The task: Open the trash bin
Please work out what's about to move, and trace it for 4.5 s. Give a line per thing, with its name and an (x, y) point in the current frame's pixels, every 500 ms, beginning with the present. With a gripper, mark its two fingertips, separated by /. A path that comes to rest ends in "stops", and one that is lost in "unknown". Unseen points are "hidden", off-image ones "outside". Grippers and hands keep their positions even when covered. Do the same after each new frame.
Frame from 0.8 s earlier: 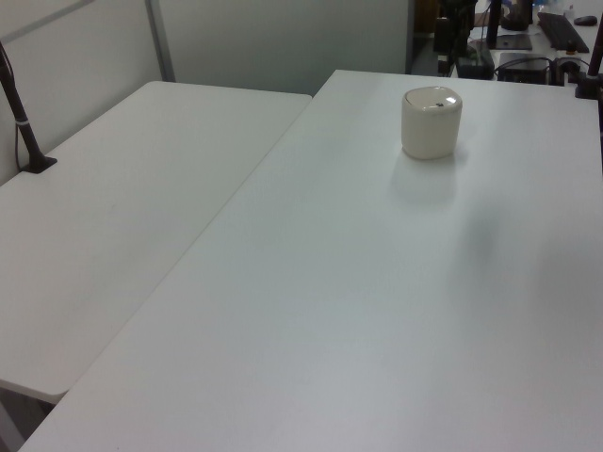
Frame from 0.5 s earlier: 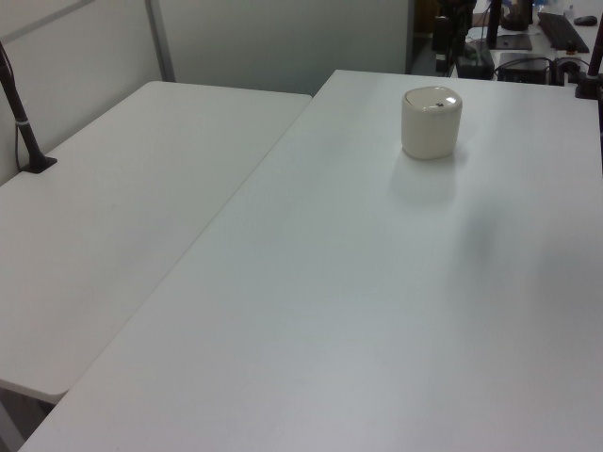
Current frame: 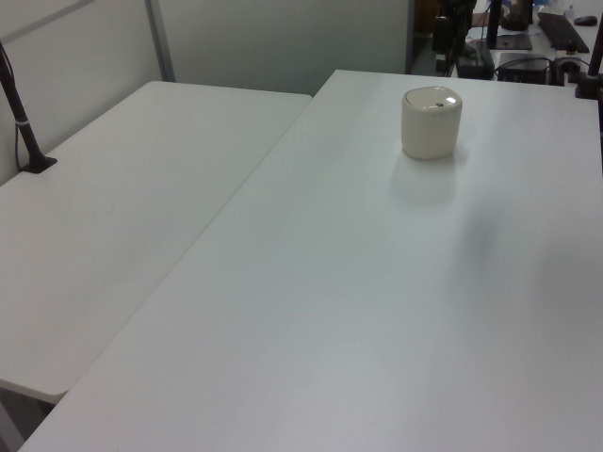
cream trash bin lid: (432, 97) (432, 97) (432, 97) (432, 97) (432, 97) (432, 97) (432, 98) (431, 98) (428, 72) (428, 72)
gripper: (457, 57)/(443, 72) (456, 61)/(444, 72) (448, 61)/(438, 66) (437, 70)/(431, 71) (436, 71)/(435, 71) (443, 78)/(442, 78) (440, 103)/(439, 103) (438, 101)/(437, 101) (455, 53)/(447, 55) (448, 57)/(430, 72)

